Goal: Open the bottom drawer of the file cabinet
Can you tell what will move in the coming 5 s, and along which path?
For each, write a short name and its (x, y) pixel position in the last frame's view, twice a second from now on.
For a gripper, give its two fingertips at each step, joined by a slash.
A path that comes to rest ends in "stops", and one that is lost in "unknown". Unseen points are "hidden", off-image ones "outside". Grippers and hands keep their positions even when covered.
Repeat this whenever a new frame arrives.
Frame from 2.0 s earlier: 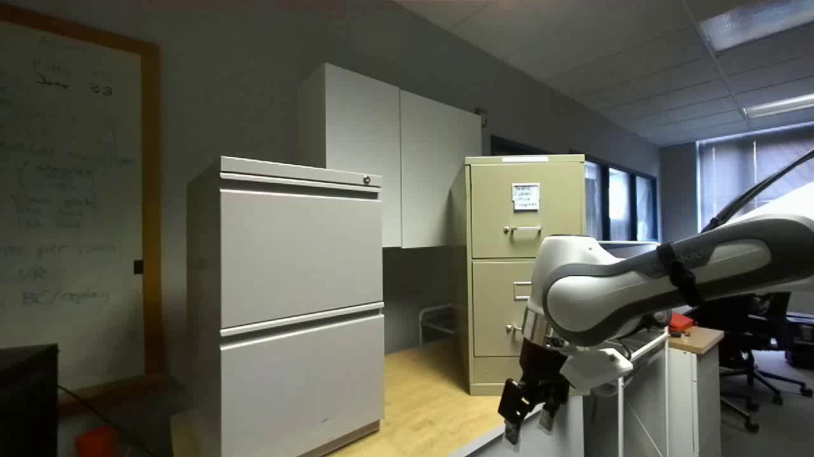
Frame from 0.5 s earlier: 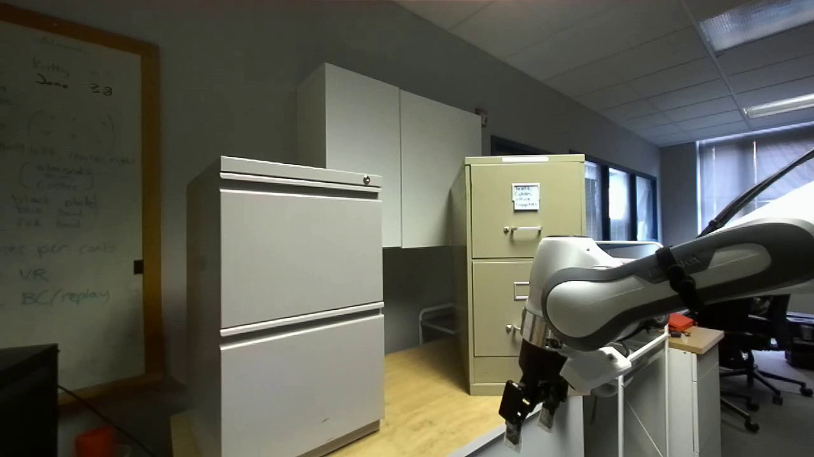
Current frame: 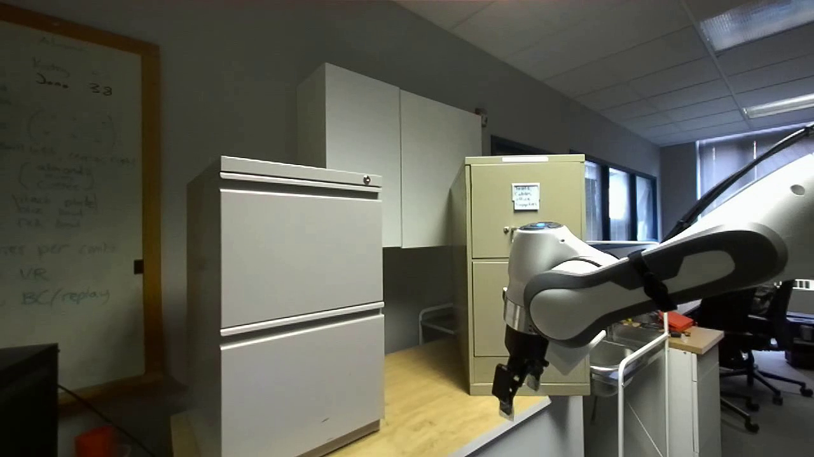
gripper: (532, 388)/(507, 410) (518, 343)/(497, 365) (517, 321)/(500, 341) (523, 312)/(511, 334) (524, 311)/(514, 334) (522, 315)/(512, 337) (523, 315)/(513, 337) (534, 332)/(521, 353) (533, 332)/(522, 348) (530, 332)/(525, 339) (528, 332)/(523, 339)

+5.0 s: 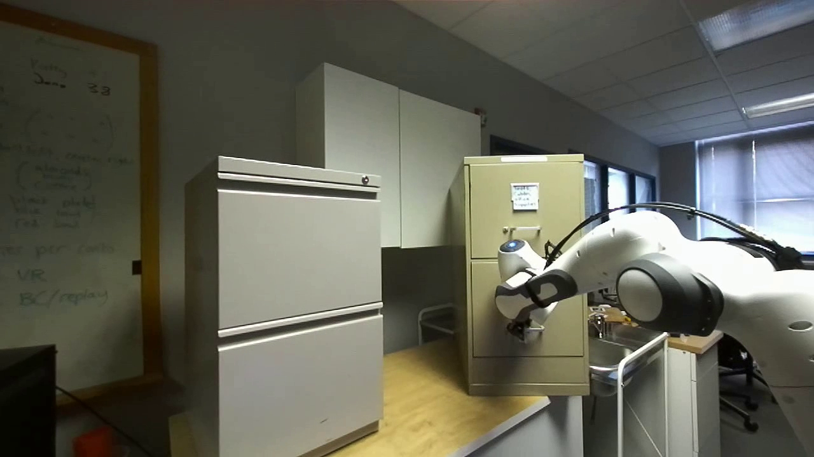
gripper: (528, 332)/(523, 339) (525, 332)/(522, 338) (521, 332)/(519, 337) (524, 330)/(522, 335) (529, 333)/(529, 340) (524, 398)/(525, 407) (530, 450)/outside (519, 395)/(506, 428) (523, 345)/(514, 379) (548, 324)/(540, 355) (540, 318)/(531, 347)

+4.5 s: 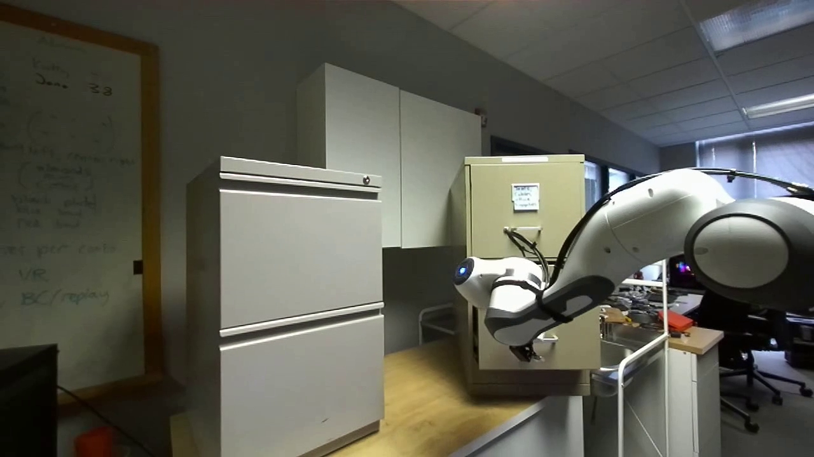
olive file cabinet drawer: (537, 317) (537, 317) (537, 317) (537, 317) (536, 317) (535, 317) (538, 319) (540, 321) (544, 325) stops
gripper: (547, 325)/(539, 356) (541, 318)/(532, 347) (531, 333)/(521, 361) (536, 340)/(524, 366) (539, 341)/(527, 365) (535, 341)/(528, 351) (532, 343)/(528, 347) (535, 346)/(532, 351) (541, 352)/(538, 357) (543, 355)/(540, 360) (546, 357)/(542, 363)

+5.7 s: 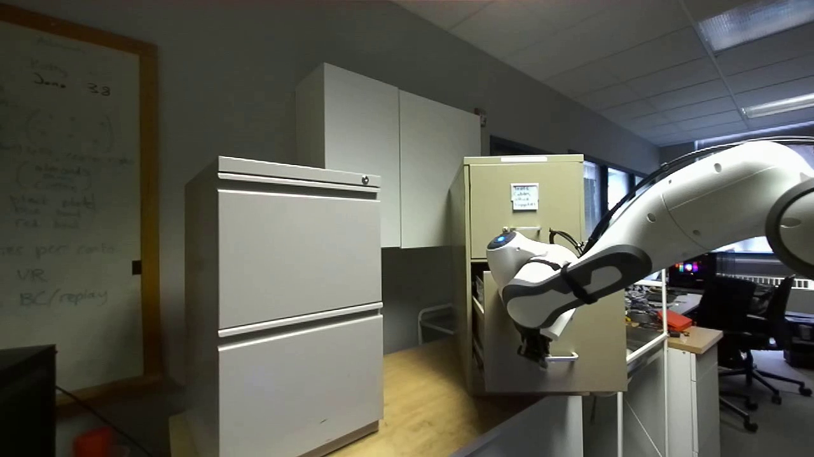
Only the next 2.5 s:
gripper: (548, 361)/(545, 366) (549, 362)/(543, 374) (553, 366)/(536, 394) stops

